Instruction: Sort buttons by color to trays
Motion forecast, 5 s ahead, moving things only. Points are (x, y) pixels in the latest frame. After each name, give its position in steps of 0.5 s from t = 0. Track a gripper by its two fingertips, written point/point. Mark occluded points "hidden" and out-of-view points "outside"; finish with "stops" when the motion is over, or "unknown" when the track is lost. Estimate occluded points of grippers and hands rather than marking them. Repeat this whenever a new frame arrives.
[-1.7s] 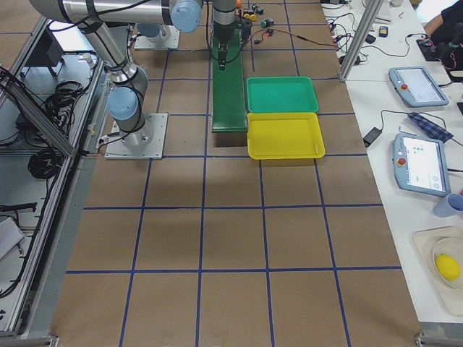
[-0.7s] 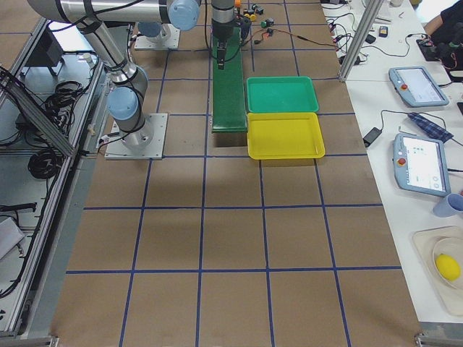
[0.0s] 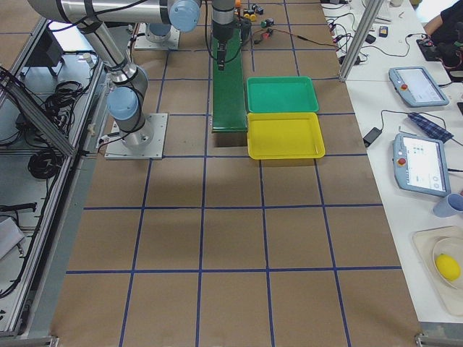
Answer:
orange cylinder with white print: (238, 4) (238, 4) (238, 4) (238, 4) (238, 6) (238, 9) hidden hidden (229, 39) stops
robot's left gripper: outside/(238, 2) (237, 1)/(235, 7) (234, 12)/(231, 19) (233, 17)/(231, 21) (239, 8)/(236, 12) (236, 15)/(229, 17) (231, 27)/(223, 27) (237, 25)/(224, 27) (254, 3)/(240, 7) (269, 2)/(263, 8) (273, 11)/(275, 19)

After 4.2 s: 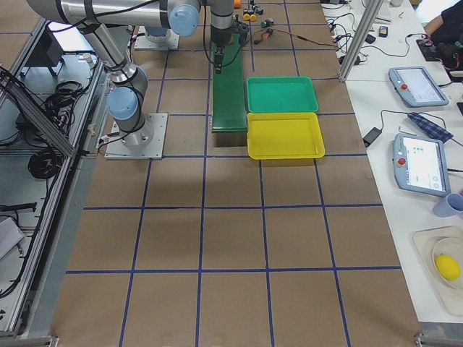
orange cylinder with white print: (229, 39) (228, 41) (228, 43) (228, 44) (227, 47) (227, 48) (227, 50) (227, 52) (227, 53) (227, 55) (227, 57)
robot's left gripper: (262, 1)/(250, 5) (272, 5)/(269, 12) (272, 15)/(276, 22) (268, 22)/(272, 29) (270, 23)/(272, 26) (261, 20)/(262, 23) (238, 27)/(238, 30) (233, 29)/(234, 34) (246, 7)/(247, 14) (256, 1)/(254, 8) (261, 3)/(257, 9)

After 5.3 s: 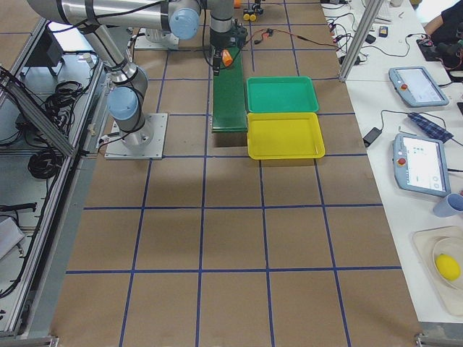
orange cylinder with white print: (226, 59) (227, 61) (227, 63) (227, 66) (227, 68) (227, 70) (227, 72) (227, 74) (227, 76) (227, 79) (228, 81)
green push button: (232, 40) (232, 42) (231, 44) (231, 46) (231, 49) (231, 51) (230, 53) (230, 55) (230, 58) (230, 60) (230, 63)
robot's left gripper: (263, 4)/(258, 10) (259, 7)/(255, 12) (257, 8)/(255, 11) (257, 6)/(254, 11) (257, 7)/(253, 12) (258, 3)/(256, 5) (254, 8)/(255, 12) (237, 24)/(240, 28) (229, 32)/(232, 36) (242, 13)/(246, 21) (250, 2)/(249, 8)
robot's right gripper: (219, 61)/(216, 75) (219, 62)/(216, 76) (218, 63)/(215, 77) (218, 64)/(215, 78) (218, 64)/(215, 78) (217, 64)/(215, 78) (217, 64)/(215, 78) (217, 64)/(215, 78) (217, 64)/(215, 78) (220, 63)/(218, 77) (229, 65)/(227, 79)

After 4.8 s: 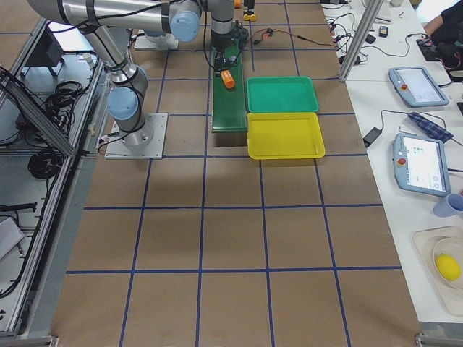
orange cylinder with white print: (228, 80) (228, 82) (228, 85) (228, 88) (228, 90) (228, 93) (229, 95) (229, 98) (229, 100) (229, 103) (229, 106)
green push button: (230, 61) (230, 64) (230, 66) (230, 69) (230, 71) (230, 74) (232, 74) (237, 73) (242, 71) (262, 72) (277, 83)
robot's left gripper: (249, 3)/(251, 11) (248, 4)/(242, 9) (251, 4)/(240, 8) outside/(235, 1) outside/(239, 5) (236, 4)/(238, 9) (235, 3)/(235, 6) outside (240, 12)/(233, 14) (238, 23)/(231, 24) (234, 29)/(225, 29)
robot's right gripper: (223, 64)/(221, 78) (232, 64)/(230, 78) (233, 59)/(231, 72) (233, 57)/(230, 69) (231, 59)/(229, 71) (231, 64)/(229, 75) (231, 68)/(229, 79) (230, 74)/(228, 83) (235, 74)/(234, 79) (262, 72)/(260, 77) (281, 84)/(280, 90)

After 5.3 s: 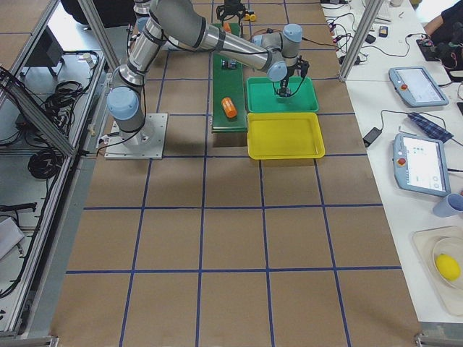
orange cylinder with white print: (229, 108) (229, 110) (229, 113) (229, 116) (229, 119) (230, 123) (235, 137) (240, 151) stops
plain orange cylinder: (226, 28) (224, 31) (225, 38) hidden hidden hidden hidden hidden hidden (226, 51) (226, 54)
green push button: (229, 64) (229, 66) (229, 69) (229, 72) (229, 74) (229, 76) (229, 79) (229, 81) (236, 78) (245, 75) (262, 86)
robot's left gripper: (238, 26)/(223, 27) (251, 12)/(236, 15) (254, 1)/(243, 5) (251, 4)/(241, 9) (249, 9)/(240, 12) (248, 12)/(239, 15) (244, 12)/(241, 13) (235, 3)/(232, 4) (226, 13)/(225, 15) (220, 26)/(220, 29) (219, 29)/(219, 33)
robot's right gripper: (283, 91)/(282, 96) (286, 86)/(284, 98) (276, 70)/(274, 82) (248, 64)/(245, 76) (235, 64)/(231, 76) (233, 64)/(230, 76) (233, 70)/(231, 82) (233, 76)/(231, 85) (234, 79)/(233, 84) (253, 72)/(252, 77) (280, 81)/(280, 87)

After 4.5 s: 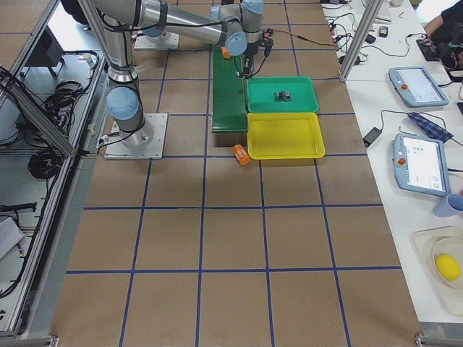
plain orange cylinder: (226, 51) (226, 54) (226, 56) (226, 59) (226, 61) (226, 63) (226, 64) (226, 66) (226, 68) (227, 71) (227, 72)
green push button: (245, 74) (261, 85) (278, 96) (284, 100) stops
yellow push button: hidden hidden (256, 14) (256, 14) (256, 14) hidden hidden hidden hidden hidden (225, 34)
robot's left gripper: (220, 26)/(220, 29) (218, 29)/(219, 34) (235, 10)/(235, 18) outside/(252, 7) (260, 5)/(258, 12) (256, 13)/(252, 19) (254, 15)/(252, 18) (247, 11)/(246, 14) (230, 20)/(230, 24) (222, 29)/(223, 33) (225, 29)/(227, 34)
robot's right gripper: (252, 72)/(251, 77) (279, 80)/(279, 86) (288, 93)/(288, 99) (288, 91)/(288, 103) (290, 91)/(289, 103) (281, 73)/(280, 86) (257, 50)/(255, 64) (248, 49)/(246, 63) (248, 50)/(245, 64) stops

